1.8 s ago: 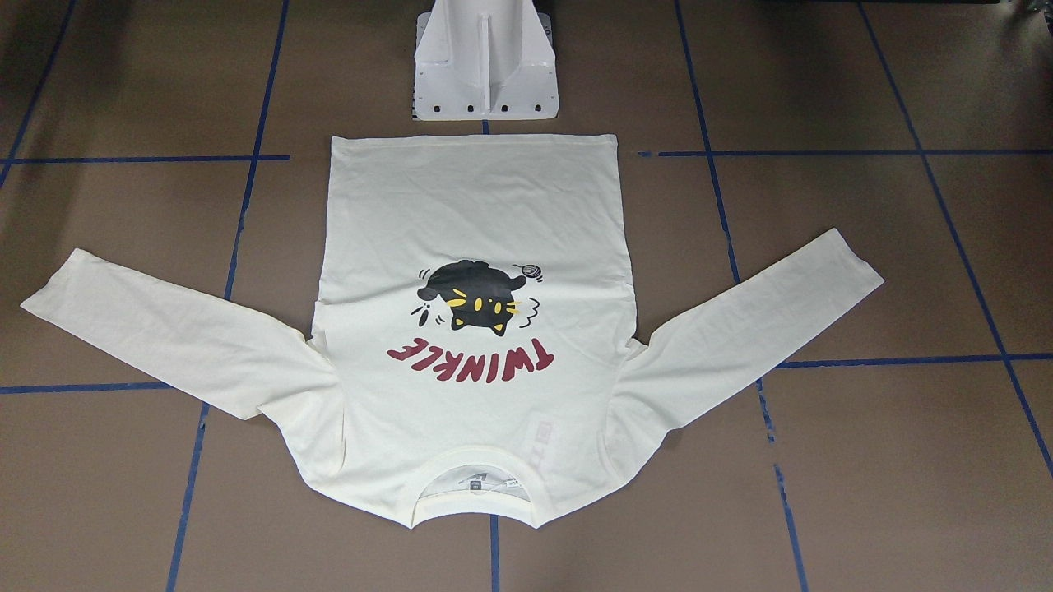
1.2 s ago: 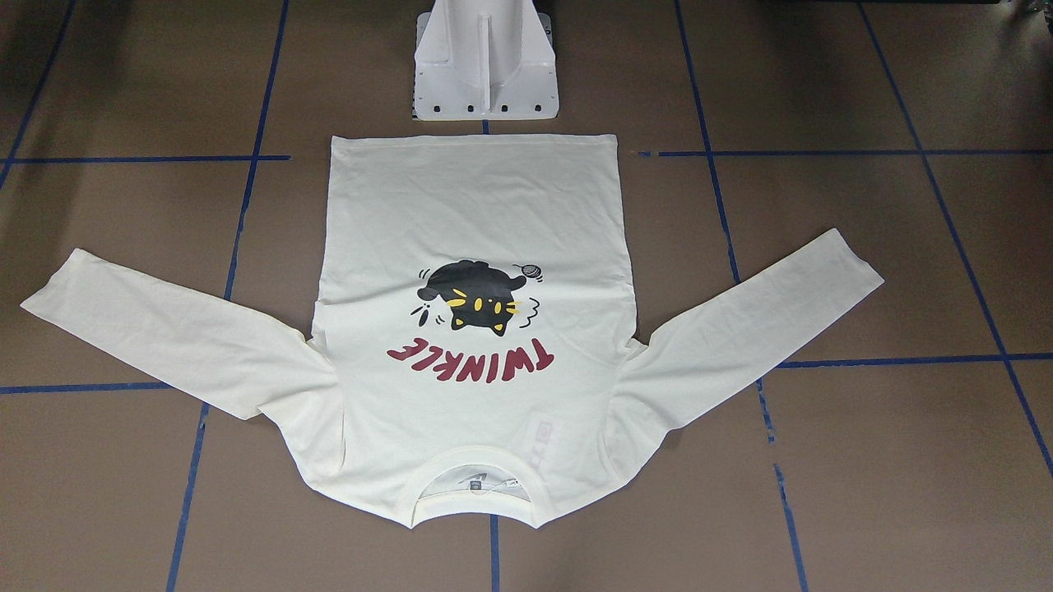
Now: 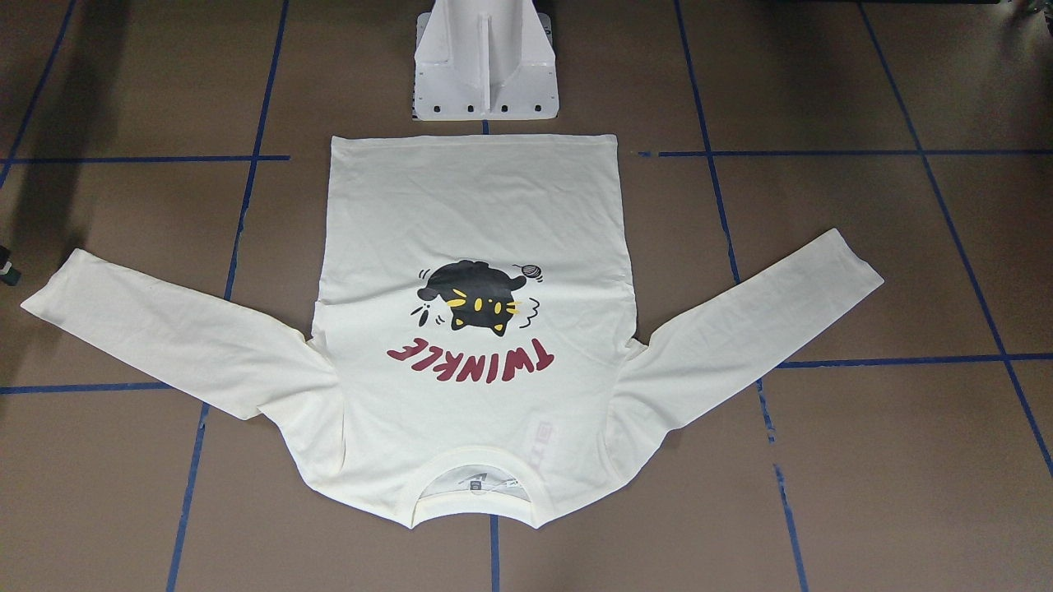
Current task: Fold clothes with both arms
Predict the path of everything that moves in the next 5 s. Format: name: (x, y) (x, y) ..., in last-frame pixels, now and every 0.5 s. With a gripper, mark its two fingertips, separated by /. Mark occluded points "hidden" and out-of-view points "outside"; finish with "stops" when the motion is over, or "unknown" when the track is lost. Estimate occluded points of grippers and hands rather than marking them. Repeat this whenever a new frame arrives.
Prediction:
cream long-sleeve shirt: (469, 332) (469, 332) (469, 332) (469, 332) (469, 332) (477, 333) (487, 334) (492, 334) (498, 335) stops
robot's left gripper: outside outside outside outside outside outside outside outside outside (1012, 255)/(956, 247) (930, 290)/(879, 292)
robot's right gripper: (11, 284)/outside (32, 299)/outside (42, 303)/outside (47, 303)/(4, 301) (35, 306)/(34, 306) (67, 295)/(67, 295) (262, 296)/(261, 296) (498, 282)/(497, 282) (607, 298)/(584, 298) (634, 275)/(572, 273) (485, 281)/(426, 276)

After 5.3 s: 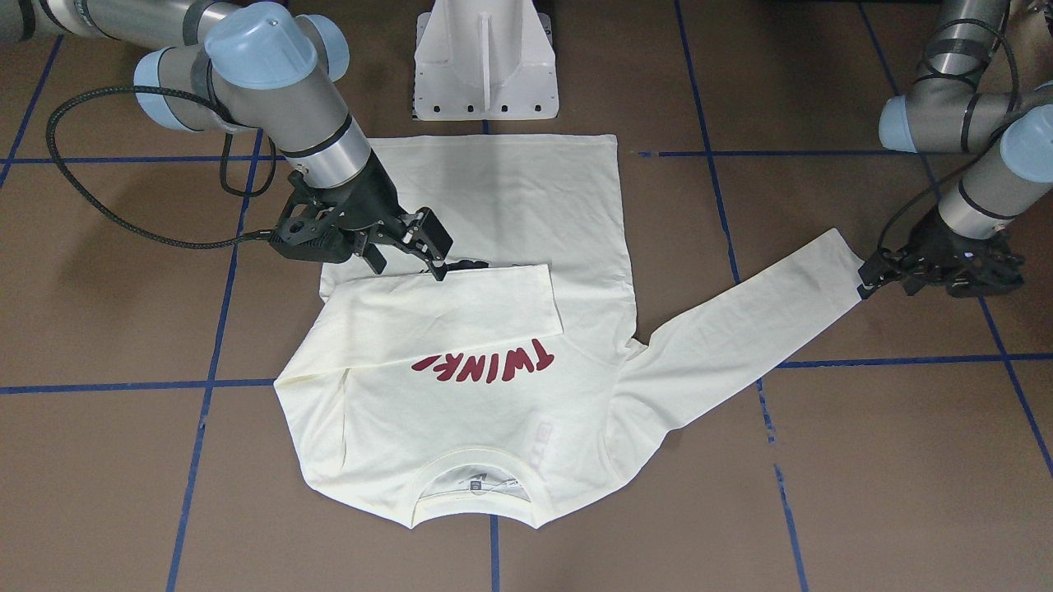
cream long-sleeve shirt: (503, 335) (503, 335) (503, 335) (502, 335) (496, 335) (487, 336) (475, 337) stops
robot's left gripper: (910, 293)/(864, 296) (896, 282)/(855, 285) (876, 278)/(844, 281) (850, 274)/(849, 274) (813, 260)/(812, 261) (638, 259)/(637, 259) (419, 279)/(417, 279) (382, 278)/(365, 280) (481, 240)/(433, 244) (554, 205)/(511, 207) (563, 206)/(520, 211)
robot's right gripper: (444, 279)/(387, 274) (448, 272)/(391, 268) (450, 264)/(392, 262) (451, 256)/(393, 255) (427, 250)/(370, 248) (301, 266)/(242, 264) (185, 268)/(120, 268) (172, 268)/(107, 267) (266, 242)/(209, 238) (367, 186)/(324, 177) (366, 168)/(329, 157)

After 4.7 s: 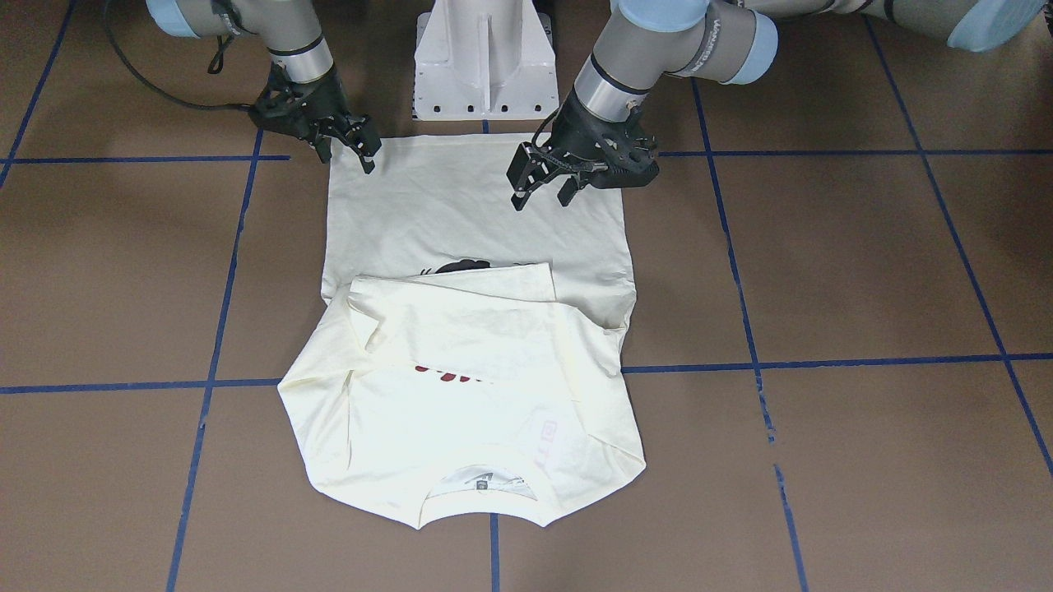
robot's left gripper: (559, 204)/(516, 208) (564, 207)/(521, 212) (565, 209)/(522, 215) (565, 211)/(522, 217) (572, 211)/(533, 221) (595, 189)/(562, 204) (608, 145)/(583, 164) (623, 136)/(600, 156) (625, 134)/(603, 152) (614, 133)/(603, 143) (614, 141)/(609, 145)
robot's right gripper: (370, 176)/(330, 166) (363, 167)/(327, 156) (359, 159)/(329, 149) (350, 152)/(342, 149) (345, 145)/(343, 145) (348, 143)/(347, 143) (345, 153)/(344, 153) stops

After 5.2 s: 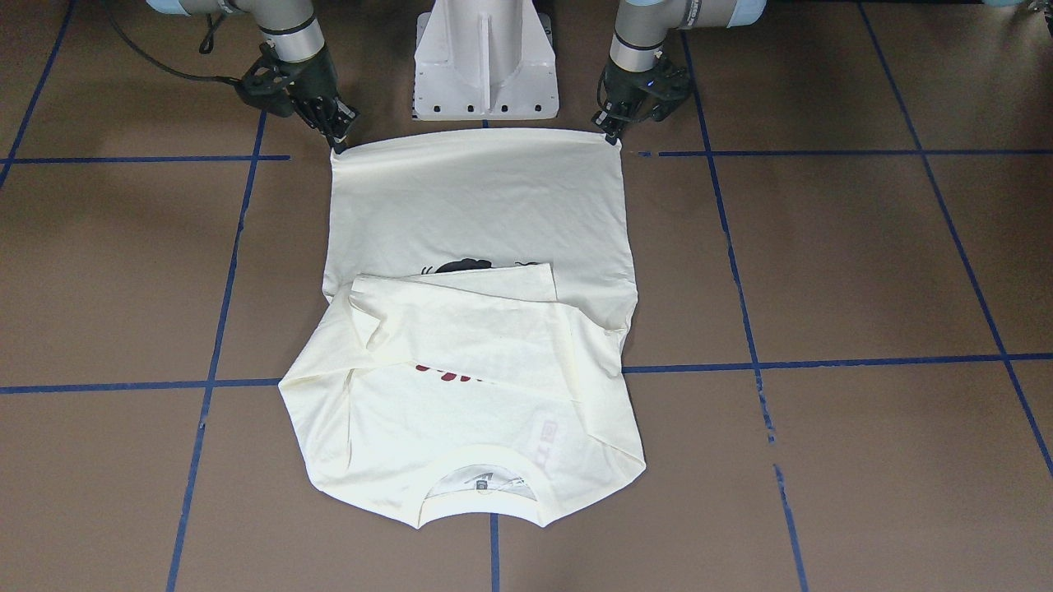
cream long-sleeve shirt: (469, 334) (469, 316) (470, 276) (471, 249) (473, 232) (475, 241) (477, 250) (478, 282) (480, 305) stops
robot's left gripper: (612, 142)/(611, 143) (594, 104)/(593, 105) (587, 52)/(586, 52) (586, 20)/(585, 21) (588, 9)/(588, 9) (595, 11)/(594, 12) (614, 66)/(613, 66) (629, 160)/(629, 160) (643, 257)/(643, 258) (651, 319)/(650, 320) (651, 330)/(650, 331)
robot's right gripper: (341, 156)/(341, 156) (340, 130)/(339, 130) (323, 75)/(322, 75) (318, 53)/(316, 53) (320, 39)/(319, 39) (318, 37)/(317, 37) (312, 97)/(311, 97) (306, 198)/(305, 198) (309, 299)/(308, 298) (315, 346)/(314, 346) (314, 356)/(313, 356)

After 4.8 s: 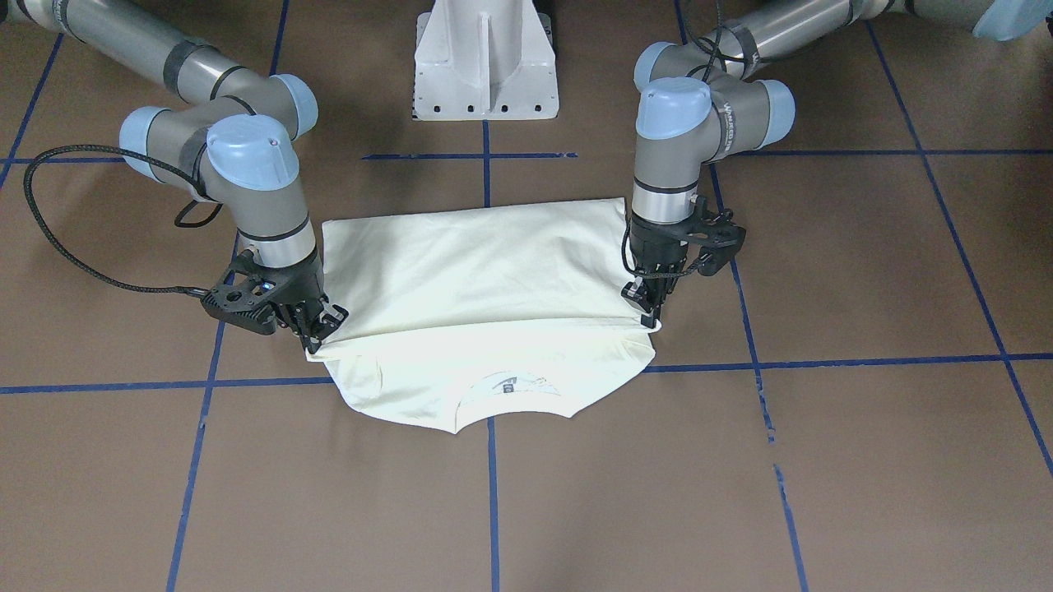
cream long-sleeve shirt: (485, 311) (485, 311) (485, 311) (485, 311) (485, 311) (485, 310) (484, 310) (468, 280) (441, 226) (431, 199) (428, 191)
robot's left gripper: (650, 326)/(649, 327) (654, 332)/(646, 338) (655, 325)/(642, 334) (653, 320)/(639, 329) (651, 318)/(637, 328) (651, 319)/(637, 329) (651, 319)/(636, 329) (645, 318)/(630, 327) (627, 310)/(612, 318) (617, 300)/(602, 308) (598, 222)/(580, 231)
robot's right gripper: (313, 354)/(312, 353) (322, 361)/(318, 360) (334, 322)/(310, 314) (334, 272)/(307, 257) (348, 252)/(324, 237) (349, 245)/(325, 229) (343, 239)/(332, 232) (351, 186)/(350, 185) (371, 76)/(370, 76) (374, 56)/(361, 52) (362, 88)/(326, 74)

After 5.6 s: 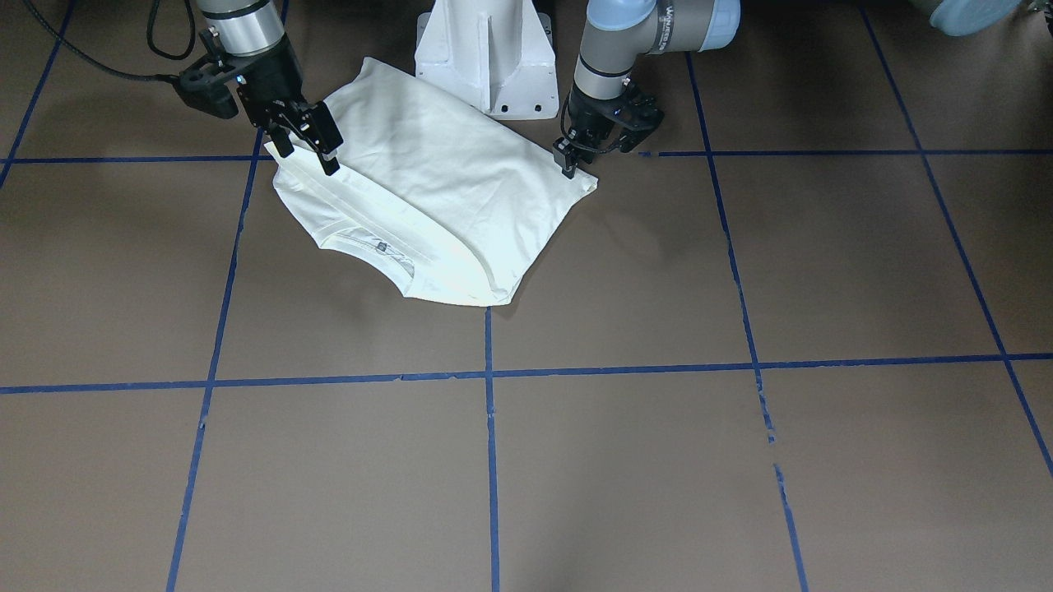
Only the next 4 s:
cream long-sleeve shirt: (428, 191) (430, 193) (432, 196) (445, 223) (469, 270) (484, 301) stops
robot's left gripper: (585, 163)/(567, 177) (588, 170)/(572, 183) (587, 185)/(583, 188) (617, 238)/(616, 239) (614, 356)/(613, 356) (591, 402)/(590, 404) (601, 309)/(582, 324) (603, 296)/(584, 310) (603, 294)/(583, 308)
robot's right gripper: (333, 175)/(291, 159) (333, 189)/(289, 173) (332, 190)/(289, 174) (333, 191)/(290, 175) (344, 187)/(300, 172) (372, 183)/(327, 170) (411, 205)/(362, 194) (440, 194)/(384, 192) (433, 201)/(380, 204)

